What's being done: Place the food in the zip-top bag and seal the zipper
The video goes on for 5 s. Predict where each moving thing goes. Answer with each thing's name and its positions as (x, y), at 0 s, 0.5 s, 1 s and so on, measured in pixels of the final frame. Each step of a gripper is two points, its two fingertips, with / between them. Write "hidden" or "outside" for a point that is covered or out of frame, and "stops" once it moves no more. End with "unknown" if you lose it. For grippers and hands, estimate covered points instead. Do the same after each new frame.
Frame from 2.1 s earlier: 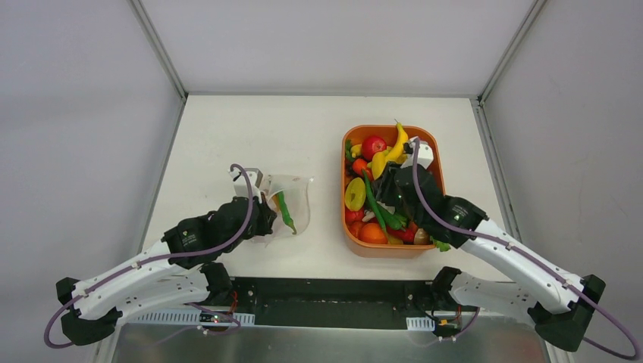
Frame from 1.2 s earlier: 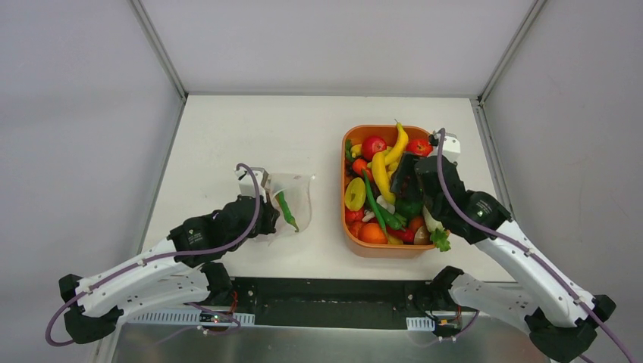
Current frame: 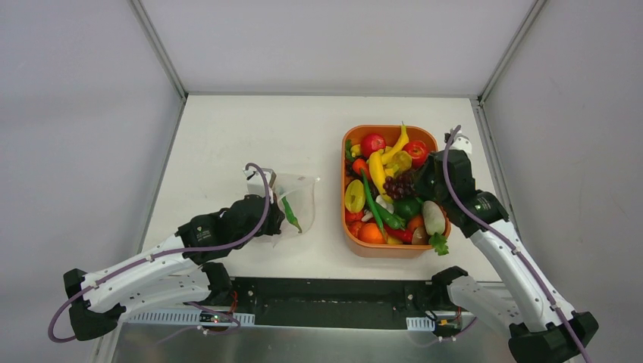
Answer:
clear zip-top bag: (285, 206) (285, 206) (285, 206) (285, 206) (286, 206) (290, 209) (297, 214) (290, 219) (285, 219) (278, 221) (274, 222)
bunch of purple grapes: (400, 185) (401, 186) (405, 185) (405, 182) (382, 178) (347, 190) (321, 202) (309, 211) (298, 212) (291, 215) (289, 221)
small green chili pepper: (290, 214) (290, 214) (290, 215) (290, 215) (291, 215) (297, 214) (307, 216) (301, 228) (293, 225) (284, 227) (275, 229)
robot's left gripper: (285, 213)/(285, 213) (285, 213)/(285, 213) (285, 214)/(285, 214) (285, 214)/(285, 214) (285, 214)/(285, 214) (292, 214)/(292, 214) (301, 212)/(301, 212) (294, 211)/(294, 211) (282, 213)/(282, 213) (276, 208)/(276, 208) (269, 210)/(270, 210)
robot's right gripper: (412, 175)/(414, 176) (396, 178)/(424, 187) (416, 179)/(418, 180) (415, 173)/(418, 175) (387, 166)/(389, 166) (349, 178)/(350, 178) (317, 191)/(319, 191) (307, 203)/(310, 201) (301, 195)/(307, 192) (289, 205)/(301, 197) (304, 181)/(318, 173)

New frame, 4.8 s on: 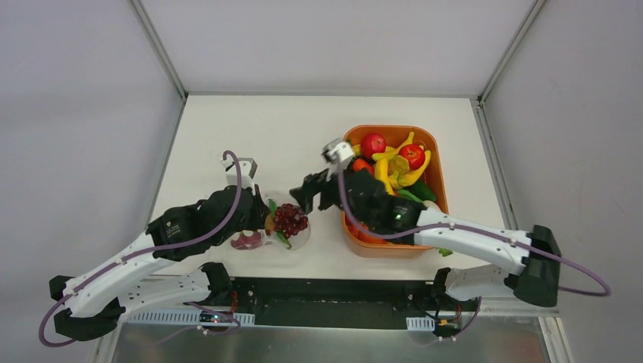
clear zip-top bag: (274, 222) (274, 222) (274, 223) (274, 222) (282, 218) stops
bunch of purple grapes: (290, 219) (287, 225) (285, 228) (286, 225) (286, 215) (283, 207) (283, 207) (286, 208) stops
robot's left gripper: (269, 208)/(270, 208) (272, 211)/(272, 211) (271, 208)/(271, 208) (271, 209)/(271, 209) (257, 207)/(257, 207) (257, 204)/(257, 204) (261, 201)/(261, 201) (268, 202)/(268, 202) stops
robot's right gripper: (290, 191)/(312, 177) (308, 208)/(322, 200) (299, 243)/(312, 239) (300, 239)/(300, 239) (301, 195)/(301, 195) (301, 188)/(301, 188) (309, 195)/(315, 192) (354, 169)/(372, 167) (380, 170)/(397, 172) (376, 172)/(386, 172) (379, 165)/(385, 165)

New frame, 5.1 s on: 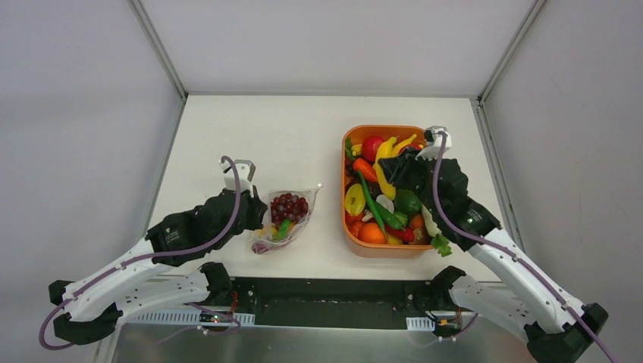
yellow banana: (384, 167) (349, 174) (289, 205) (282, 188) (293, 212) (292, 219) (291, 227) stops
robot's right gripper: (382, 160)/(388, 160) (346, 172)/(349, 168) (294, 214)/(295, 206) (286, 197)/(287, 189) (298, 220)/(300, 212) (301, 226)/(301, 218) (301, 236)/(299, 218) (296, 217)/(298, 203) (328, 177)/(340, 169) (350, 190)/(360, 189) (348, 190)/(368, 192)

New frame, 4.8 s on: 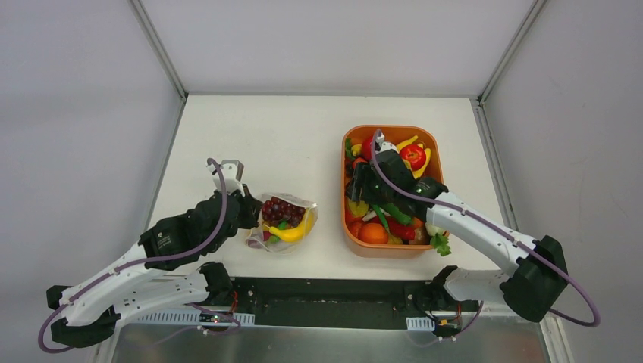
yellow starfruit: (357, 202) (356, 202) (357, 199) (362, 198) (346, 200) (307, 220) hidden (291, 216) stops
robot's right gripper: (347, 193)/(363, 194) (349, 189)/(368, 191) (349, 195)/(364, 194) (356, 192)/(368, 191) (343, 183)/(352, 180) (294, 221)/(301, 214) (277, 215)/(290, 201) (287, 205)/(305, 186) (339, 165)/(362, 160) (368, 141)/(394, 143) (365, 147)/(390, 149)

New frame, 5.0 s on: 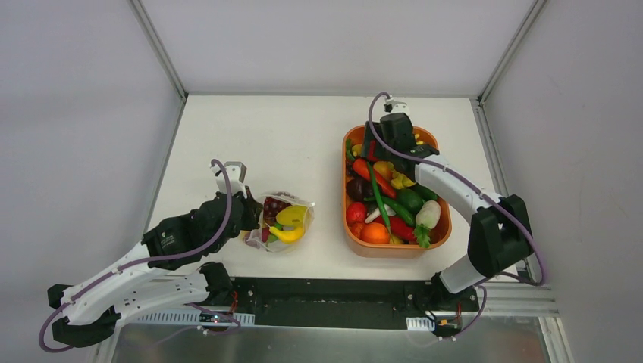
clear zip-top bag: (279, 221) (279, 221) (279, 221) (278, 221) (277, 222) (274, 222) (271, 223) (266, 225) stops
bunch of purple grapes: (278, 210) (278, 210) (279, 210) (278, 210) (277, 211) (275, 210) (271, 209) hidden (266, 211) stops
yellow banana: (288, 234) (288, 235) (288, 235) (287, 236) (286, 237) (285, 234) (284, 234) (282, 237) (279, 239) stops
yellow starfruit: (292, 216) (292, 216) (292, 216) (291, 218) (290, 219) (288, 219) hidden hidden (279, 220) stops
red apple: (375, 149) (375, 149) (373, 146) (349, 175) (314, 215) (283, 215) (270, 217) (262, 222) (255, 225) stops
small green chili pepper: (275, 234) (275, 234) (275, 234) (274, 234) (273, 235) (273, 235) (272, 239) hidden (264, 241) stops
robot's right gripper: (365, 147)/(390, 149) (365, 146)/(383, 147) (370, 138)/(388, 140) (353, 162)/(364, 162) (316, 222)/(319, 209) (276, 228)/(287, 214) (262, 219)/(276, 204) (251, 239)/(261, 219) (258, 241)/(269, 215) (297, 219)/(308, 201) (304, 224)/(310, 203)

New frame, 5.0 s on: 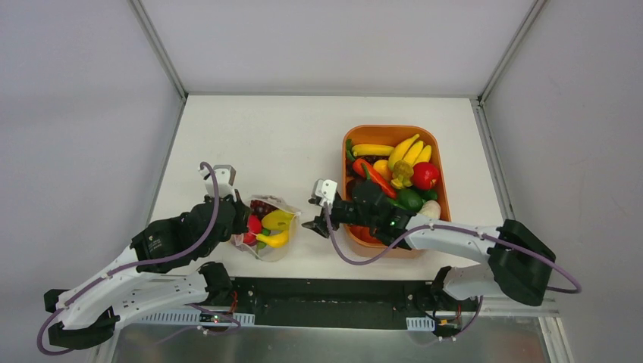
yellow banana: (274, 240) (268, 242) (266, 242) (265, 240) (270, 234) (281, 236) (284, 239) (289, 237) stops
yellow starfruit: (277, 221) (272, 223) (270, 224) (269, 221) (275, 218) (287, 220) (294, 224) (299, 224) stops
red apple: (250, 226) (245, 225) (244, 224) (243, 223) (248, 222) (257, 226) (259, 231) stops
robot's left gripper: (250, 207)/(250, 207) (244, 207)/(244, 207) (242, 207)/(242, 207) (242, 206)/(242, 206) (242, 206)/(243, 206) (224, 198)/(243, 200) (272, 183)/(293, 200) (304, 192)/(313, 207) (313, 198)/(318, 213) (314, 203)/(316, 212) (314, 207)/(314, 208)
robot's right gripper: (302, 223)/(308, 202) (296, 223)/(298, 203) (290, 226)/(290, 211) (285, 216)/(286, 214) (290, 214)/(290, 214) (298, 210)/(298, 210) (301, 213)/(301, 213) (308, 210)/(308, 210) stops

